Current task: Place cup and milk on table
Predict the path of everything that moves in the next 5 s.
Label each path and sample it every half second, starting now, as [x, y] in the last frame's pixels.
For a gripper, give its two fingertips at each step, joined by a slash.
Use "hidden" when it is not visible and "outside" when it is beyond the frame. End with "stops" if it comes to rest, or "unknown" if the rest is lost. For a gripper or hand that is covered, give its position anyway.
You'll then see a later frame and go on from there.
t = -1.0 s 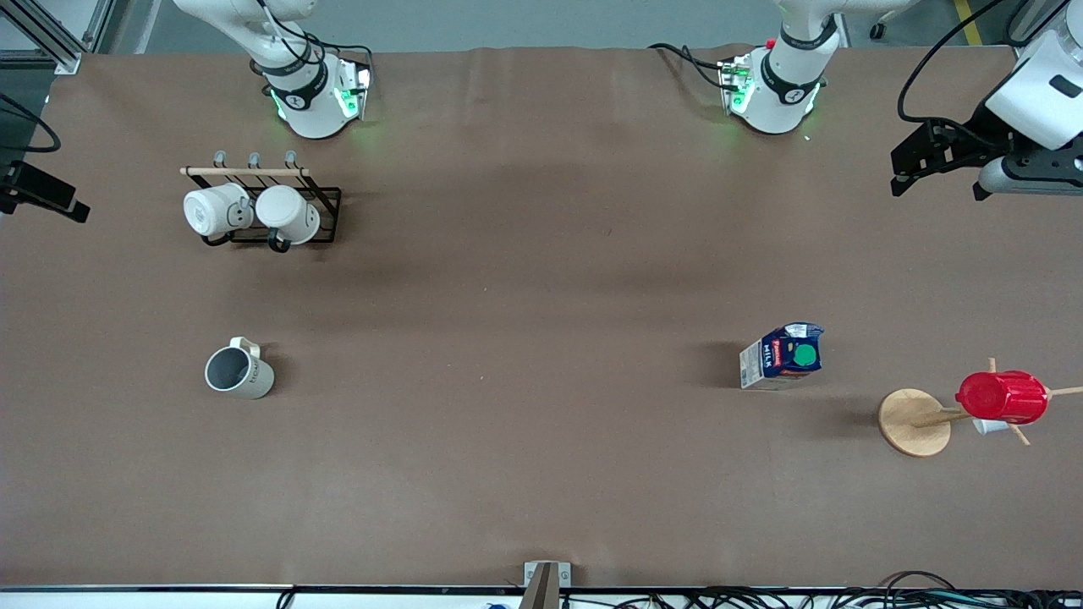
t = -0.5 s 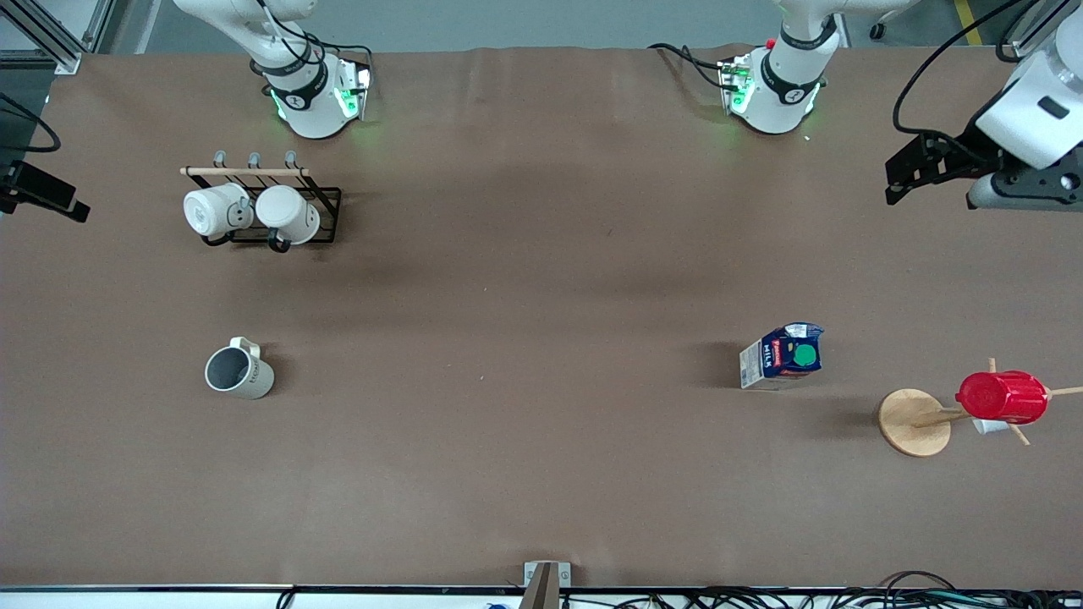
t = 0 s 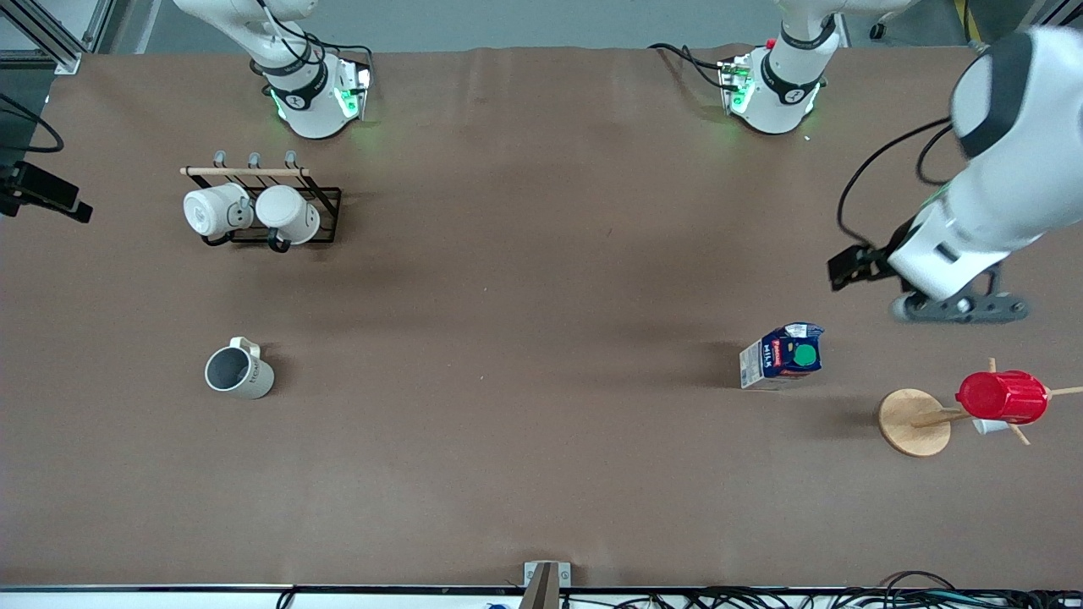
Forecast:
grey mug: [239, 369] [239, 369] [239, 369] [239, 369] [264, 368] [335, 365] [448, 350] [522, 343] stops
blue milk carton: [780, 357] [780, 357] [780, 357] [780, 357] [781, 358] [784, 360] [770, 354] [733, 347] [673, 343] [625, 348] [572, 345]
robot's left gripper: [835, 287]/[899, 288] [781, 344]/[839, 342] [784, 353]/[839, 353] [777, 350]/[829, 351] [782, 351]/[807, 351] [786, 354]/[805, 354] [775, 347]/[794, 347] [743, 341]/[762, 338] [672, 333]/[690, 330] [626, 341]/[644, 337] [573, 337]/[590, 333]
robot's right gripper: [24, 212]/[90, 217] [102, 330]/[159, 327] [160, 373]/[210, 366] [192, 378]/[230, 372] [215, 377]/[217, 376] [280, 373]/[283, 373] [440, 341]/[442, 341] [504, 344]/[506, 344] [500, 349]/[520, 351] [368, 328]/[423, 346] [122, 284]/[185, 308]

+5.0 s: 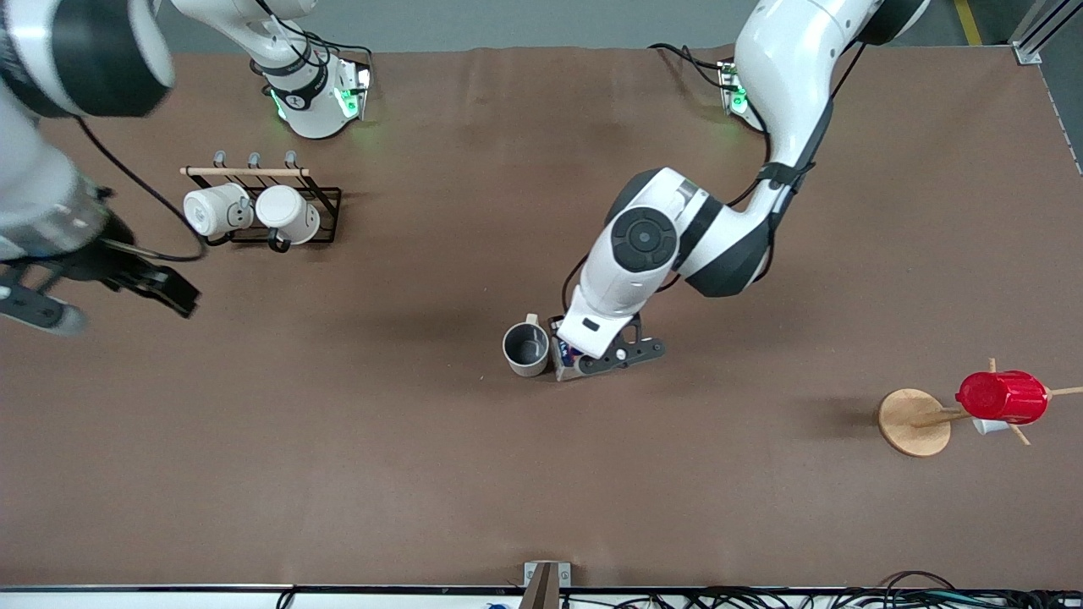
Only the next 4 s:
robot's left gripper: [573, 337]/[590, 333] [554, 335]/[571, 332] [544, 339]/[580, 331] [603, 334]/[660, 320] [732, 323]/[798, 306] [844, 263]/[922, 258] [861, 225]/[937, 225] [876, 191]/[949, 193] [883, 191]/[956, 192]
robot's right gripper: [122, 284]/[185, 308] [1, 224]/[65, 241] [34, 228]/[98, 242] [36, 229]/[100, 242] [39, 229]/[103, 241] [41, 226]/[108, 233] stops

